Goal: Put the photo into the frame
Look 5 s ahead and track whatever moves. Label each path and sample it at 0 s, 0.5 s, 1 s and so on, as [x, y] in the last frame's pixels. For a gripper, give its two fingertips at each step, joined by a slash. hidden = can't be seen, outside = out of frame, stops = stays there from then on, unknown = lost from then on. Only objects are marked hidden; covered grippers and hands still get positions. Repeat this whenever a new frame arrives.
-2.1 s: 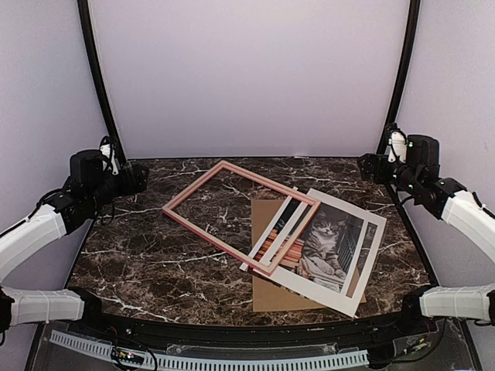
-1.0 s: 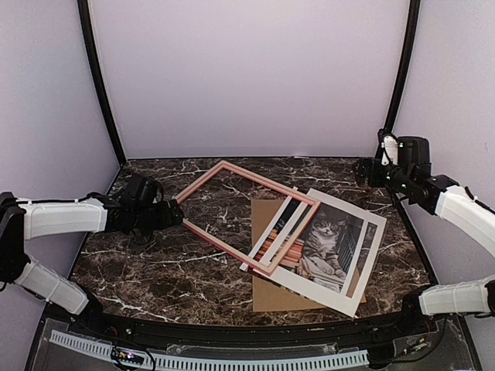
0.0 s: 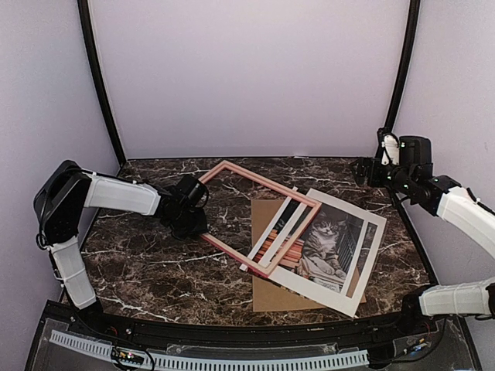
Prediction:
pink wooden frame: [243, 210] [230, 226] [202, 232] [188, 230] stops
white mat board: [326, 244] [326, 244] [324, 244] [321, 244] [321, 244] [321, 244] [320, 244] [319, 244] [316, 243] [311, 241] [310, 241]
clear plastic sheet: [323, 243] [323, 243] [322, 243] [319, 243] [319, 243] [319, 243] [319, 243] [318, 243] [315, 242] [312, 239] [311, 239]
robot's left gripper: [193, 233]/[206, 229] [174, 228]/[180, 227] [151, 216]/[156, 216] [141, 214]/[146, 215] [136, 194]/[161, 195] [223, 197]/[246, 203] [270, 236]/[291, 241] [272, 239]/[293, 241] stops
robot's right gripper: [350, 166]/[377, 167] [349, 165]/[376, 167] [348, 173]/[374, 176] [345, 195]/[372, 198] [356, 225]/[381, 233] [361, 237]/[383, 251] [358, 234]/[377, 248] [357, 228]/[374, 243] [356, 231]/[368, 242] [356, 226]/[365, 235] [355, 224]/[366, 233]

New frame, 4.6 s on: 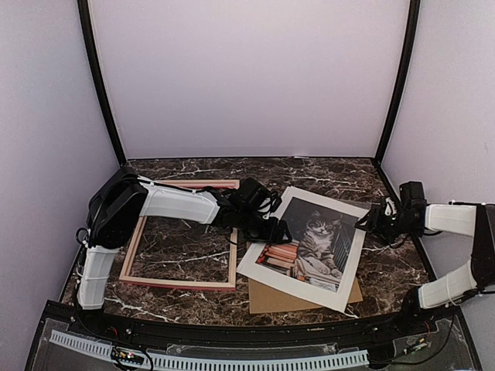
robot's left gripper: [272, 241]/[291, 242] [272, 241]/[291, 242] [268, 238]/[290, 240] [256, 230]/[278, 233] [261, 235]/[281, 238] [263, 237]/[282, 239] stops

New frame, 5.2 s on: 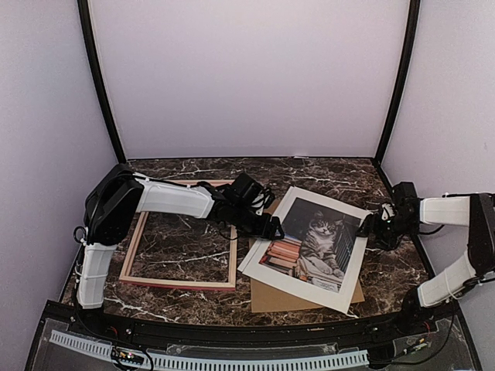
white mat board: [312, 241] [316, 243] [318, 242] [319, 242] [319, 241] [319, 241] [319, 239] [322, 234] [321, 237] stops
clear plastic sheet: [312, 240] [317, 242] [318, 242] [319, 242] [319, 241] [319, 241] [319, 238] [323, 232] [321, 236] stops
robot's left gripper: [265, 237]/[283, 238] [268, 240]/[286, 240] [269, 241]/[287, 241] [269, 241]/[287, 241] [269, 241]/[287, 241] [269, 241]/[287, 241] [269, 241]/[287, 241] [269, 240]/[289, 241] [267, 225]/[287, 229] [263, 229]/[283, 232] [265, 240]/[287, 242]
robot's right gripper: [356, 234]/[371, 244] [356, 231]/[367, 242] [359, 230]/[368, 237] [367, 229]/[373, 233] [367, 229]/[371, 231] [365, 228]/[370, 232] [367, 224]/[368, 224] [372, 209]/[372, 209] [371, 195]/[371, 195] [362, 226]/[380, 237] [357, 244]/[374, 256]

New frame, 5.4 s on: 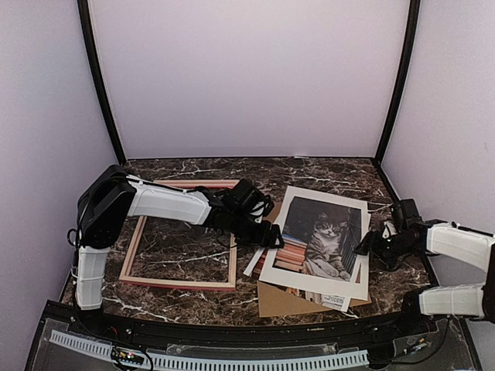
white mat board: [321, 238] [319, 237] [317, 235] [315, 235] [313, 234] [309, 233] stops
clear plastic sheet: [321, 237] [319, 236] [317, 234] [315, 234] [313, 233] [311, 231] [311, 229] [312, 228] [313, 226] [313, 225] [315, 222]
robot's left gripper: [263, 246]/[283, 247] [265, 247]/[284, 246] [265, 247]/[283, 246] [266, 247]/[282, 246] [266, 249]/[278, 248] [267, 243]/[279, 241] [267, 243]/[280, 237] [270, 236]/[282, 228] [273, 230]/[284, 221] [275, 228]/[285, 216] [278, 223]/[287, 210]
robot's right gripper: [355, 251]/[369, 262] [355, 251]/[365, 260] [356, 252]/[363, 257] [358, 252]/[362, 254] [359, 252]/[361, 253] [357, 251]/[359, 252] stops

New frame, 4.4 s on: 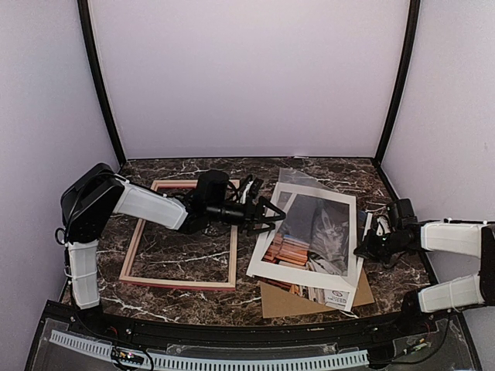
clear plastic sheet: [313, 225] [315, 222] [317, 220] [318, 217] [319, 215] [318, 213] [317, 211] [312, 214] [312, 222] [313, 228] [313, 230]
robot's left gripper: [275, 228]/[285, 217] [278, 224]/[287, 211] [281, 216]/[289, 203] [282, 212]/[291, 199] [285, 204]/[294, 190] [289, 199]/[296, 182] [289, 197]/[296, 176] [288, 198]/[296, 176] [283, 209]/[297, 193] [266, 217]/[286, 210] [271, 198]/[291, 204]
robot's right gripper: [355, 252]/[357, 253] [354, 251]/[356, 252] [352, 249]/[356, 252] [351, 248]/[357, 251] [351, 248]/[357, 251] [348, 247]/[355, 250] [346, 246]/[354, 250] [346, 245]/[355, 249] [345, 245]/[354, 249] [348, 242]/[361, 248] [350, 225]/[364, 232]

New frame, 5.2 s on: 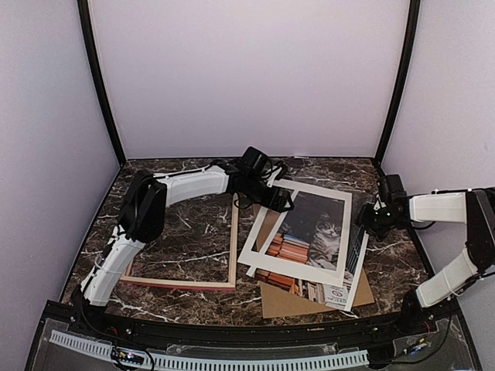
pink wooden frame: [187, 230] [187, 230] [187, 230] [187, 230] [187, 230] [187, 230] [187, 230] [187, 230] [192, 232] [202, 235] [212, 239]
white mat board: [302, 228] [302, 228] [302, 228] [301, 228] [301, 228] [302, 228] [302, 229] [303, 229] [307, 229] [315, 228] [322, 227]
cat photo: [316, 245] [316, 245] [316, 245] [316, 245] [316, 245] [317, 245] [317, 246] [318, 246] [322, 246] [329, 246] [336, 246]
brown backing board: [308, 253] [308, 253] [308, 253] [308, 253] [309, 254] [309, 254] [310, 254] [311, 255] [313, 255] [318, 254] [323, 254]
clear plastic sheet: [313, 230] [313, 230] [313, 230] [313, 226] [312, 225] [315, 216] [320, 198] [325, 179] [323, 173] stops
robot's left gripper: [273, 202]/[292, 208] [273, 204]/[291, 207] [274, 205]/[290, 207] [271, 206]/[287, 207] [271, 206]/[287, 207] [271, 209]/[287, 209] [233, 179]/[256, 180] [137, 194]/[163, 190] [137, 213]/[157, 212] [144, 220]/[157, 219] [157, 230]/[170, 230]
robot's right gripper: [353, 222]/[366, 230] [353, 222]/[364, 231] [352, 219]/[360, 227] [353, 213]/[356, 217] [348, 212]/[350, 215] [349, 213]/[349, 213] [354, 178]/[354, 178] [349, 159]/[349, 159] [347, 153]/[347, 153] stops

